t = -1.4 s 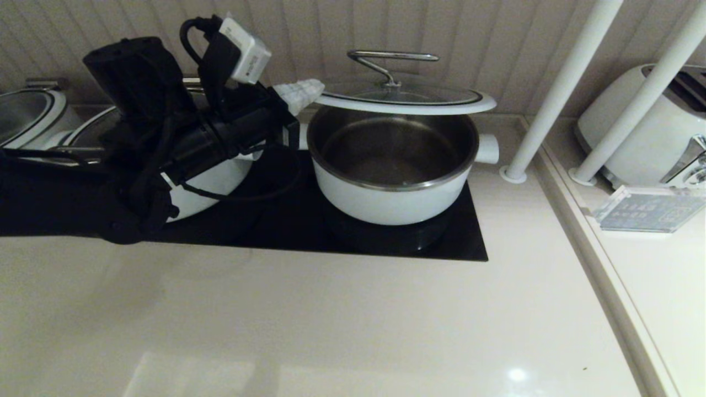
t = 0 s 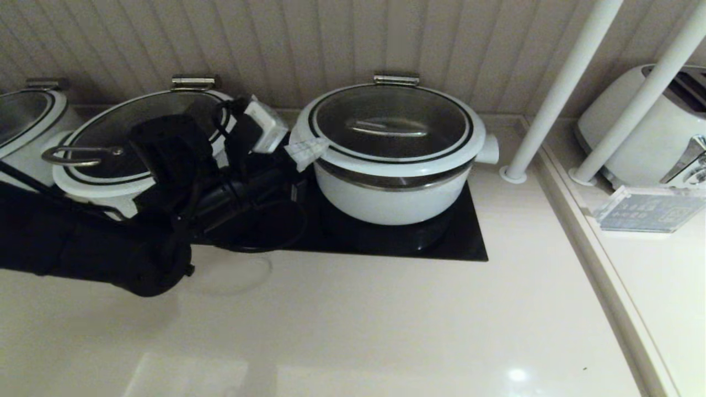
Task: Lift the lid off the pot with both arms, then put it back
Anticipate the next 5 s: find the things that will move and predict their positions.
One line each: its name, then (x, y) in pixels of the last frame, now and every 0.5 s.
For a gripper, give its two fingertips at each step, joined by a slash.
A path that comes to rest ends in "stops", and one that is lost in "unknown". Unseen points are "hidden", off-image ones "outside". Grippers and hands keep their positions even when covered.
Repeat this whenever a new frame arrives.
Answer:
robot's left gripper: (328, 139)/(329, 140) (329, 160)/(330, 161) (330, 170)/(331, 172) (323, 170)/(324, 171) (308, 147)/(310, 149) (246, 152)/(248, 153) (170, 256)/(172, 257) (138, 350)/(140, 351) outside outside outside

